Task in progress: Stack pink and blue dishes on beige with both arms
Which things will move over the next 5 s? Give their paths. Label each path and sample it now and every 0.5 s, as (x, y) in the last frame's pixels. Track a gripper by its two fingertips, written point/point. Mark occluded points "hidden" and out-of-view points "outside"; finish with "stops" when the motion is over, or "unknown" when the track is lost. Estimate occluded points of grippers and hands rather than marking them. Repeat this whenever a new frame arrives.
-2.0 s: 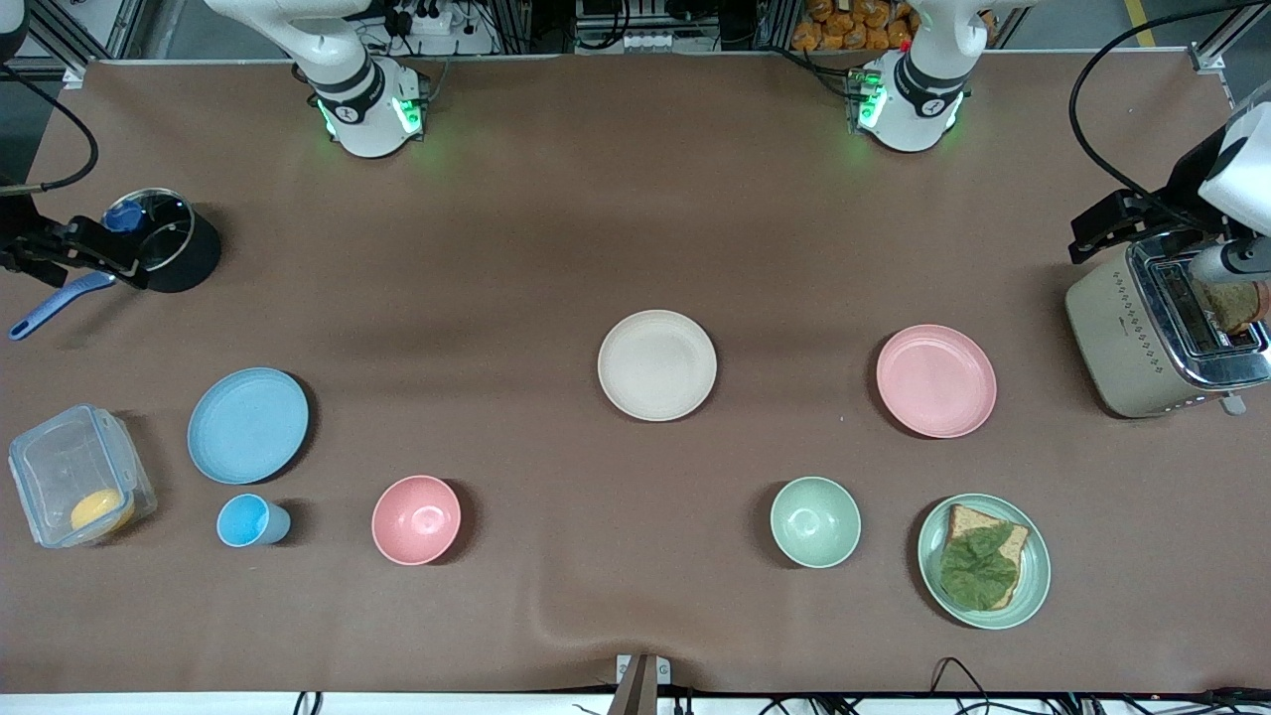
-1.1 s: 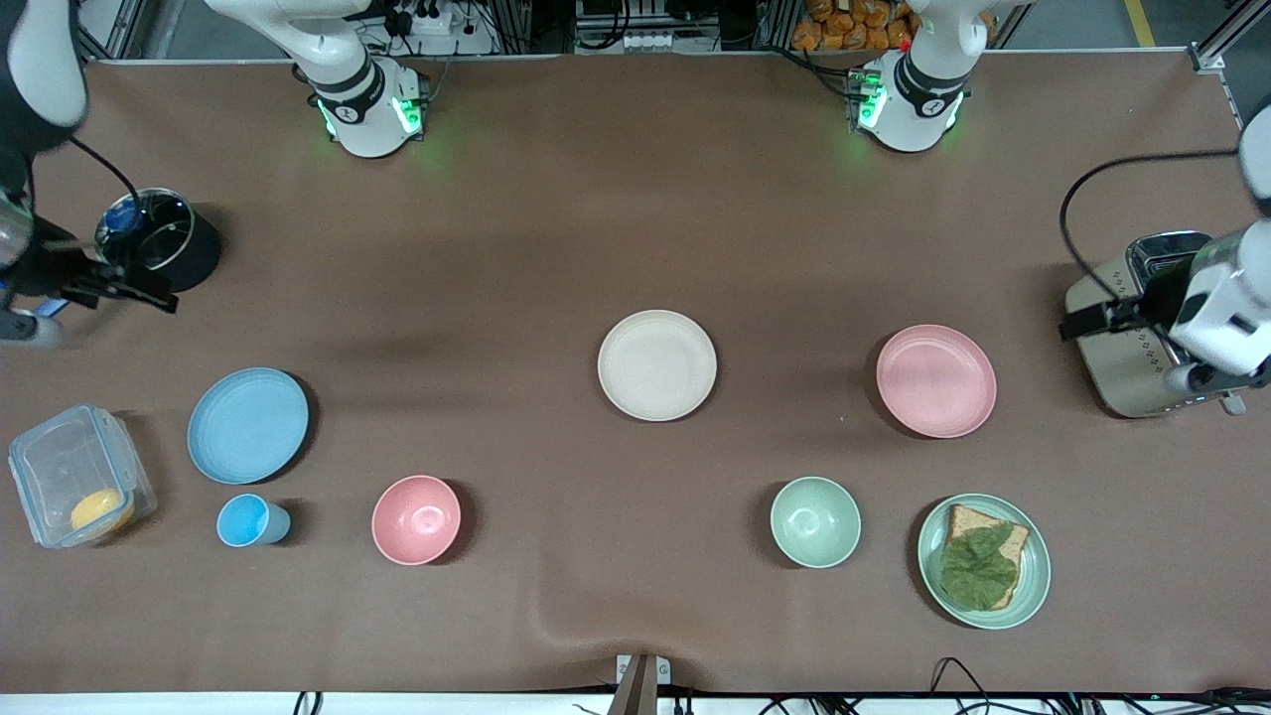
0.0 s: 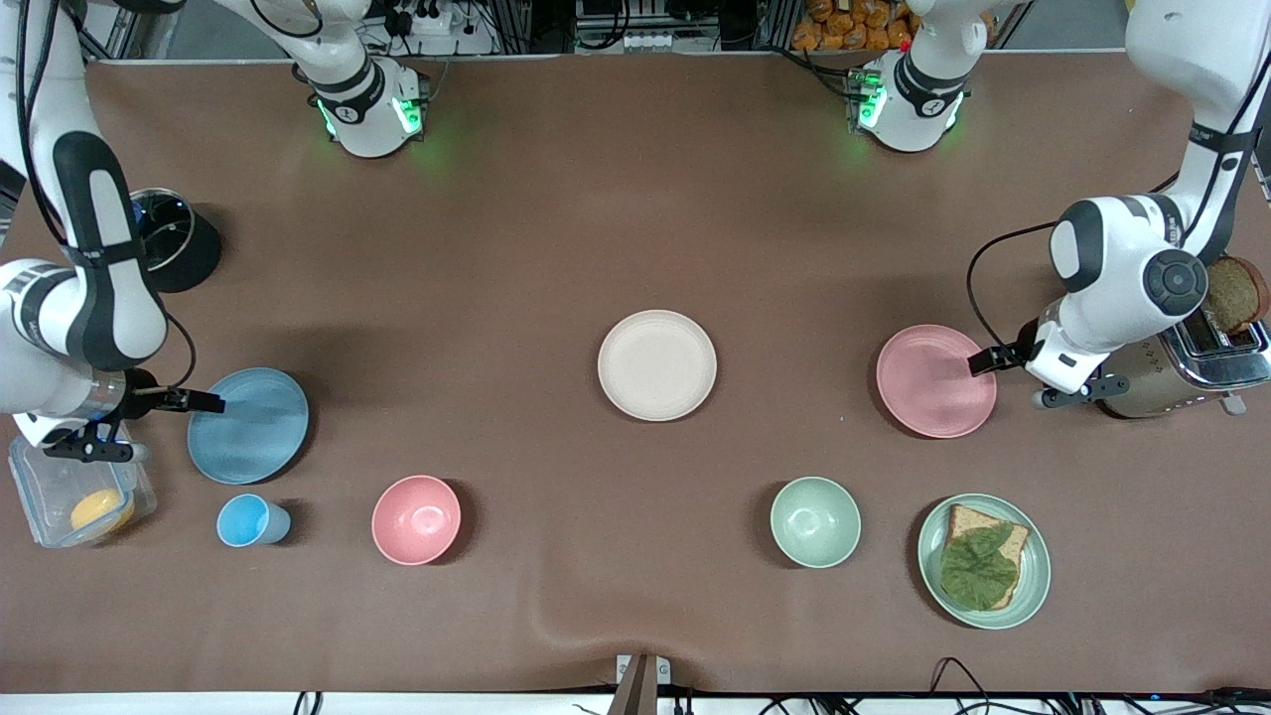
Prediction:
pink plate: (935, 379) (935, 379) (939, 379) (926, 391) (808, 360) (697, 325) (669, 348) (662, 356) (659, 360) stops
blue plate: (248, 425) (248, 425) (250, 425) (258, 419) (266, 382) (304, 367) (356, 365) (361, 365) (363, 365) (366, 365) (412, 369)
robot's left gripper: (975, 372)/(1024, 361) (975, 372)/(1018, 362) (980, 371)/(994, 367) (986, 377)/(988, 376) (871, 343)/(873, 343) (746, 305)/(749, 304) (725, 335)/(727, 335) (714, 341)/(716, 340) (709, 353)/(713, 352) (753, 396)/(792, 384) (975, 399)/(1038, 376)
robot's right gripper: (167, 403)/(218, 407) (181, 413)/(230, 415) (199, 418)/(219, 418) (200, 416)/(203, 416) (201, 380)/(204, 380) (237, 361)/(240, 361) (295, 350)/(298, 351) (298, 348)/(301, 349) (299, 347)/(301, 347) (306, 346)/(308, 347) (316, 345)/(318, 346)

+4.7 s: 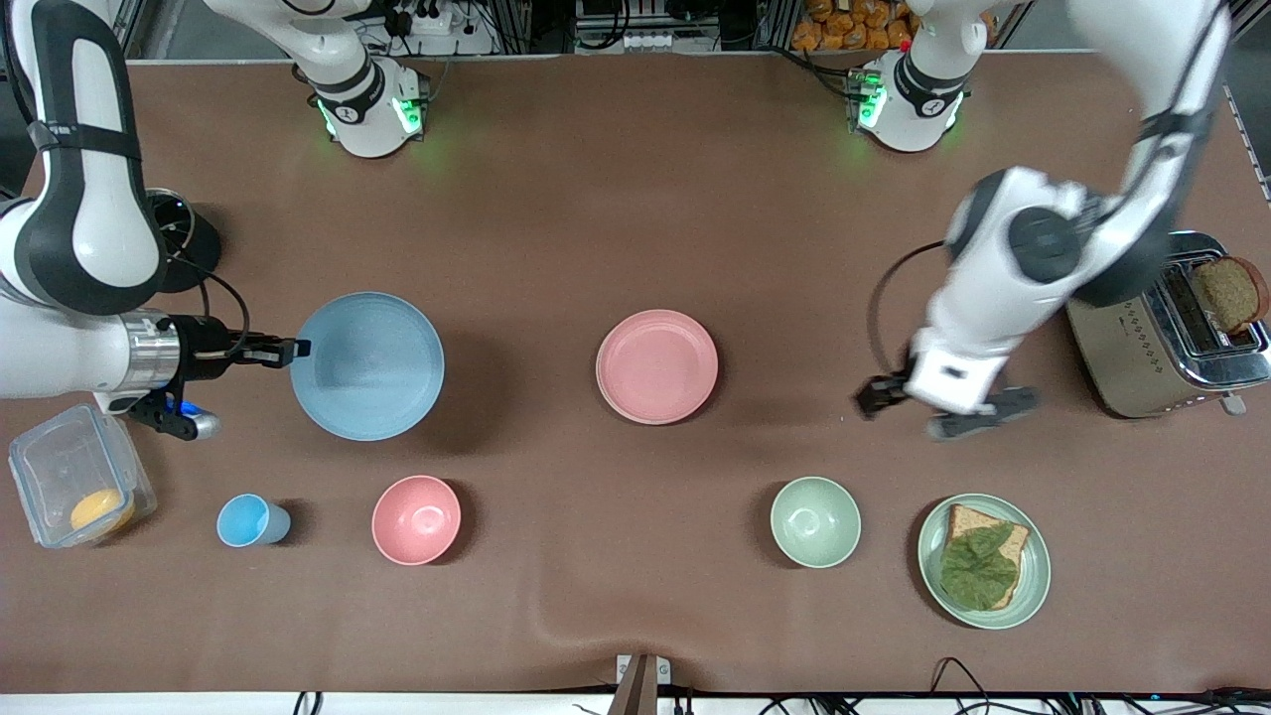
blue plate: (367, 365) (449, 371) (530, 377) (611, 383) (638, 371) (657, 362) stops
robot's left gripper: (867, 413)/(923, 394) (1000, 372)/(1068, 346) (1036, 330)/(1113, 314) (1052, 305)/(1128, 296) (1053, 289)/(1131, 280) (1049, 292)/(1127, 283) (1054, 297)/(1130, 287) (1057, 296)/(1134, 286) (1067, 295)/(1145, 285) stops
robot's right gripper: (306, 346)/(309, 346) (352, 347)/(354, 348) (459, 347)/(462, 348) (556, 347)/(558, 348) (602, 330)/(604, 331) (614, 324)/(616, 326) (592, 319)/(618, 341) (412, 333)/(466, 352) (259, 340)/(317, 350) (231, 325)/(291, 333) (189, 297)/(254, 301)

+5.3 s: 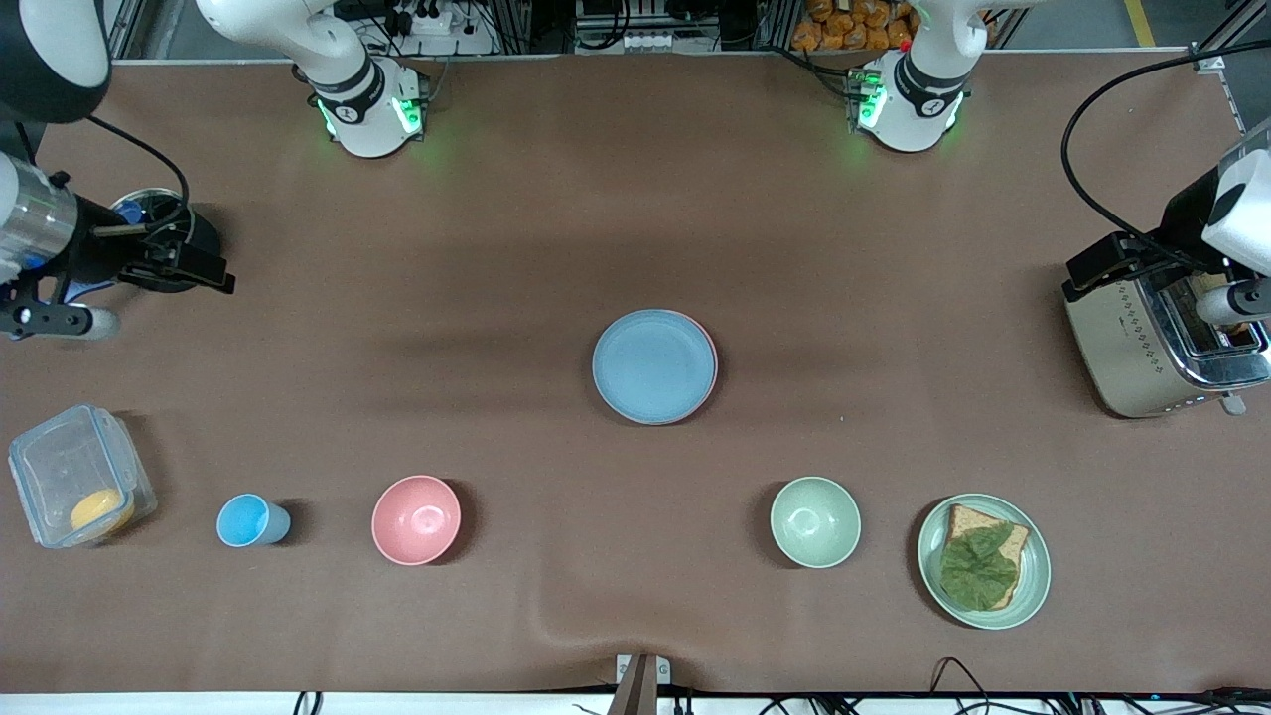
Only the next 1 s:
robot's right gripper: (160, 283)/(230, 286) (131, 272)/(207, 271) (117, 267)/(195, 267)

